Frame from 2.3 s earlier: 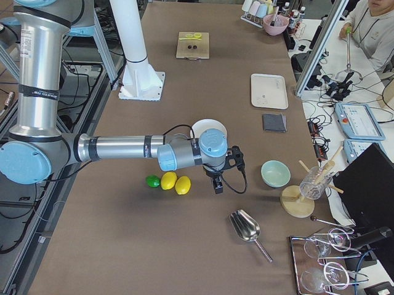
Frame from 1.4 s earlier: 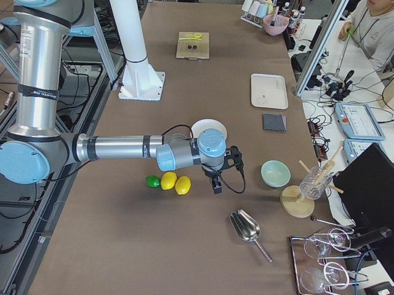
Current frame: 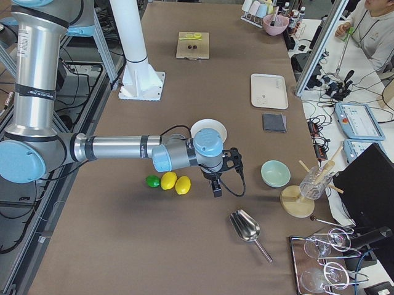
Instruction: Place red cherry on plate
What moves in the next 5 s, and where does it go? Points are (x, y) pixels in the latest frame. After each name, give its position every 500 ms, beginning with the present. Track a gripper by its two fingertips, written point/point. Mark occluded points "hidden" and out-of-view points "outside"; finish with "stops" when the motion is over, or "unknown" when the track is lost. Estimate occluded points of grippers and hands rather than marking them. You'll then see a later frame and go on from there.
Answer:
white round plate: (208, 133) (208, 133) (208, 133) (208, 133) (208, 133) (208, 133) (209, 132) (211, 130) (212, 129) (212, 112) (212, 92)
robot's left gripper: outside outside outside outside outside outside outside outside outside (212, 1)/(214, 4) (208, 16)/(210, 20)
robot's right gripper: (211, 172)/(216, 192) (211, 168)/(216, 189) (210, 165)/(216, 185) (208, 163)/(214, 183) (214, 150)/(219, 168) (214, 139)/(218, 155) (212, 143)/(215, 157) (212, 147)/(213, 153) (214, 144)/(214, 145) (217, 122)/(217, 123) (211, 102)/(211, 102)

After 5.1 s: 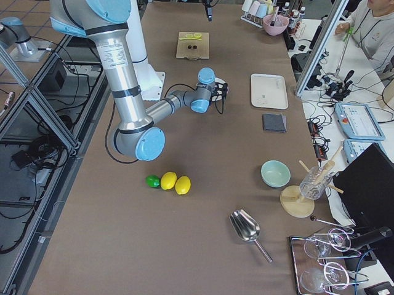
dark red cherry: (195, 47) (195, 47) (195, 47) (195, 47) (195, 47) (195, 47) (198, 50) (201, 54) (203, 58) (205, 69) (207, 79)
dark red cherry: (190, 47) (190, 47) (190, 47) (190, 47) (190, 47) (190, 47) (192, 51) (195, 54) (197, 59) (199, 69) (201, 80)
robot's left gripper: (208, 18)/(210, 22) (204, 35)/(206, 40) (201, 42)/(202, 46) (196, 45)/(198, 49) (195, 45)/(196, 48) (195, 46)/(195, 48) (195, 47)/(195, 47) (197, 48)/(198, 48) (204, 57)/(205, 58) (208, 74)/(208, 75) (209, 82)/(209, 83)
robot's right gripper: (210, 101)/(210, 101) (207, 98)/(207, 98) (205, 95)/(205, 96) (206, 93)/(205, 101) (206, 89)/(204, 102) (208, 87)/(206, 100) (220, 85)/(217, 101) (221, 104)/(219, 120) (215, 125)/(214, 142) (209, 138)/(208, 156) (207, 142)/(206, 160)

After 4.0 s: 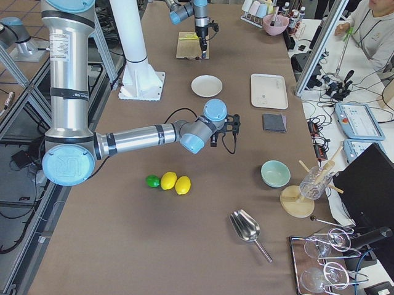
dark red cherry: (203, 57) (205, 68) (207, 79) (209, 87) stops
dark red cherry: (197, 58) (199, 69) (201, 79) (203, 87) stops
robot's left gripper: (204, 56)/(204, 57) (208, 73)/(208, 74) (208, 82)/(209, 82) (208, 82)/(210, 84) (211, 63)/(214, 69) (221, 31)/(220, 38) (225, 2)/(222, 8) outside/(216, 1) outside/(216, 2) outside/(216, 2) (219, 0)/(216, 4)
robot's right gripper: (216, 123)/(214, 141) (209, 137)/(209, 155) (207, 142)/(206, 160) (207, 143)/(206, 161) (210, 142)/(210, 160) (211, 149)/(213, 168) (212, 160)/(216, 179) (214, 166)/(219, 185) (219, 166)/(224, 185) stops

